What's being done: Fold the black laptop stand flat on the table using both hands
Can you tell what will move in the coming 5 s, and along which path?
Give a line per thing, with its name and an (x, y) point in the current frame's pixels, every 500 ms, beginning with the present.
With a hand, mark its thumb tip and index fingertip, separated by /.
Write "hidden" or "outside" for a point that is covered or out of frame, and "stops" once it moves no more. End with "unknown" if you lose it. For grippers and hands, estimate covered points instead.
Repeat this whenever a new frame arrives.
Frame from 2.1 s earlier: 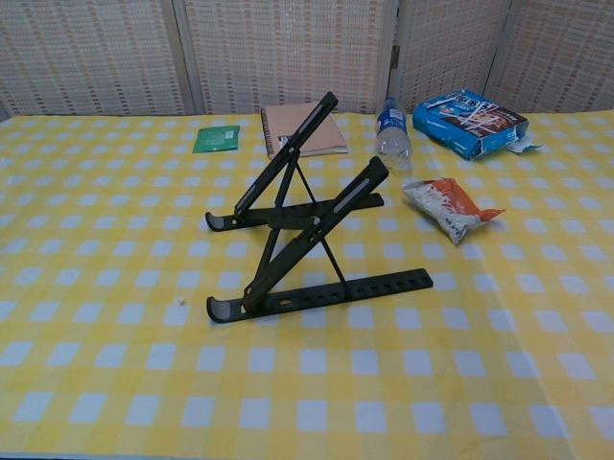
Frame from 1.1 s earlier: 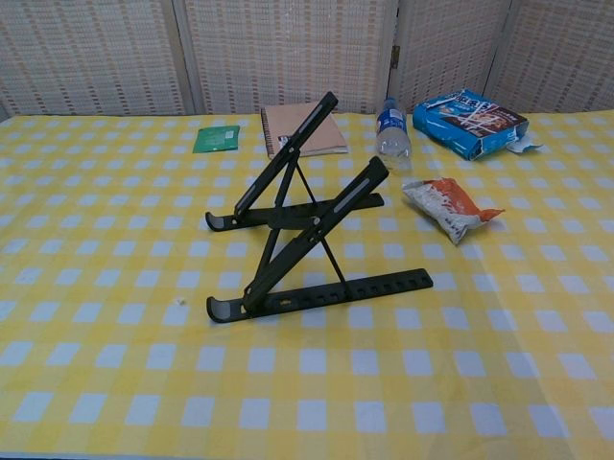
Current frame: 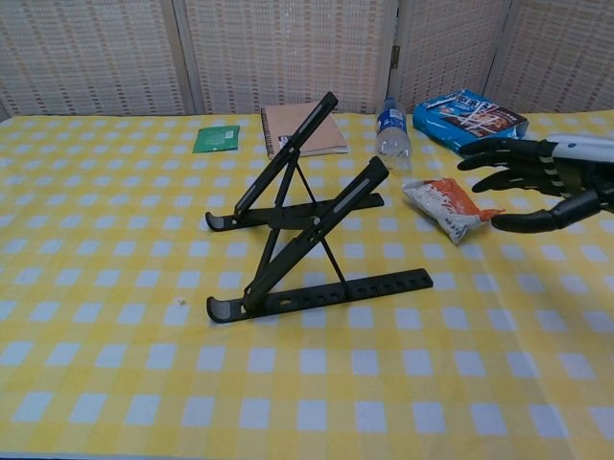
black laptop stand: (305, 233) (305, 233) (305, 233) (298, 241) (280, 266) (259, 292) (237, 302) (221, 314) stops
right robot hand: (492, 221)/(458, 167) (380, 117)/(381, 136) (334, 67)/(331, 108) (278, 77)/(280, 118) (232, 89)/(227, 137) (180, 96)/(169, 151) (119, 100)/(123, 156) (94, 111)/(101, 166) (201, 125)/(181, 161) (268, 187)/(257, 198) (291, 268)/(310, 257)

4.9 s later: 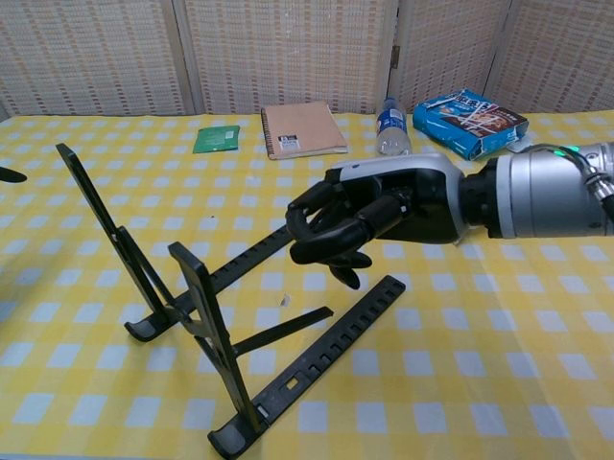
left robot hand: (0, 271)/(26, 179) (0, 277)/(21, 184) (0, 282)/(23, 189) (0, 284)/(24, 191) (0, 289)/(22, 195) (0, 294)/(24, 199) (3, 306)/(56, 200) (89, 298)/(137, 229) (125, 304)/(169, 238) (143, 297)/(183, 246) (141, 297)/(180, 248)
right robot hand: (292, 253)/(309, 244) (291, 329)/(313, 309) (286, 426)/(313, 391) (300, 392)/(323, 362) (260, 425)/(289, 394) (257, 458)/(285, 428) (307, 336)/(329, 310) (382, 247)/(325, 213) (423, 209)/(365, 169) (431, 210)/(373, 166) (435, 218)/(376, 171)

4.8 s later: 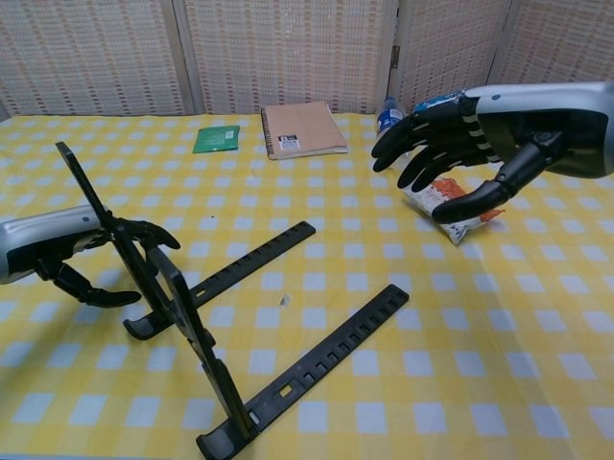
black laptop stand: (217, 318) (217, 318) (226, 312) (226, 311) (227, 310) (256, 315) (272, 321) (272, 322) (272, 322) (261, 316) (249, 300)
left robot hand: (140, 296)/(179, 247) (142, 298)/(181, 250) (149, 297)/(190, 255) (149, 298)/(186, 257) (150, 297)/(184, 259) (171, 267)/(201, 220) (163, 239)/(193, 181) (120, 244)/(153, 178) (104, 255)/(139, 187) (106, 266)/(142, 197) (107, 264)/(146, 195)
right robot hand: (433, 216)/(374, 170) (438, 220)/(379, 173) (441, 222)/(382, 174) (441, 226)/(382, 178) (442, 228)/(383, 181) (452, 206)/(388, 159) (470, 228)/(402, 171) (450, 284)/(413, 240) (414, 310)/(395, 279) (384, 290)/(365, 260) (363, 253)/(346, 226)

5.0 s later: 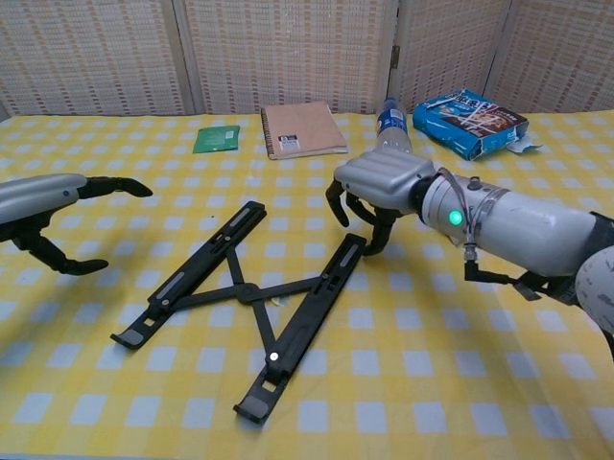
black laptop stand: (249, 300) (249, 300) (271, 303) (296, 307) (302, 309) (302, 309) (300, 308) (294, 308) (293, 311) stops
left robot hand: (107, 264)/(146, 195) (135, 279)/(184, 202) (173, 300)/(229, 214) (192, 292)/(253, 210) (204, 275)/(267, 200) (221, 269)/(284, 195) (231, 266)/(290, 192) (237, 265)/(292, 195) (249, 272)/(305, 200) (253, 280)/(310, 200) (216, 262)/(266, 177)
right robot hand: (363, 253)/(346, 226) (369, 250)/(349, 219) (379, 246)/(359, 214) (395, 257)/(373, 223) (412, 295)/(392, 262) (419, 335)/(404, 305) (391, 341)/(375, 312) (371, 343)/(355, 316) (352, 341)/(336, 312) (337, 338)/(321, 309) (339, 346)/(249, 283)

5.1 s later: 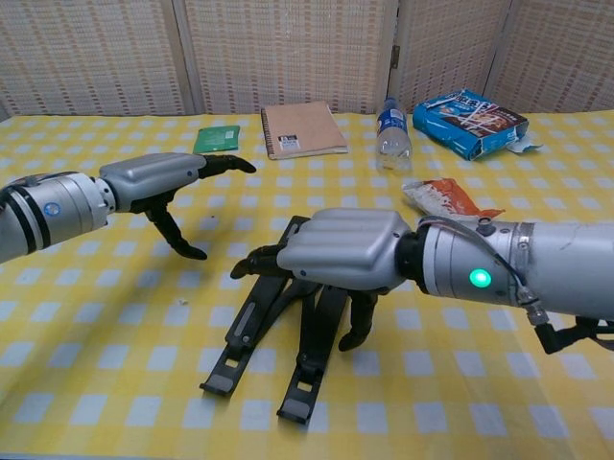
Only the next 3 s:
black laptop stand: (291, 314) (291, 314) (287, 311) (285, 306) (294, 300) (291, 315) (290, 321)
left robot hand: (206, 257)/(255, 171) (186, 250)/(230, 163) (178, 248)/(221, 161) (173, 248)/(213, 161) (173, 249)/(214, 162) (164, 242)/(205, 154) (125, 220)/(161, 131)
right robot hand: (341, 348)/(232, 276) (341, 358)/(227, 307) (330, 350)/(216, 306) (321, 347)/(226, 315) (318, 336)/(263, 312) (314, 340)/(218, 299) (386, 286)/(284, 205)

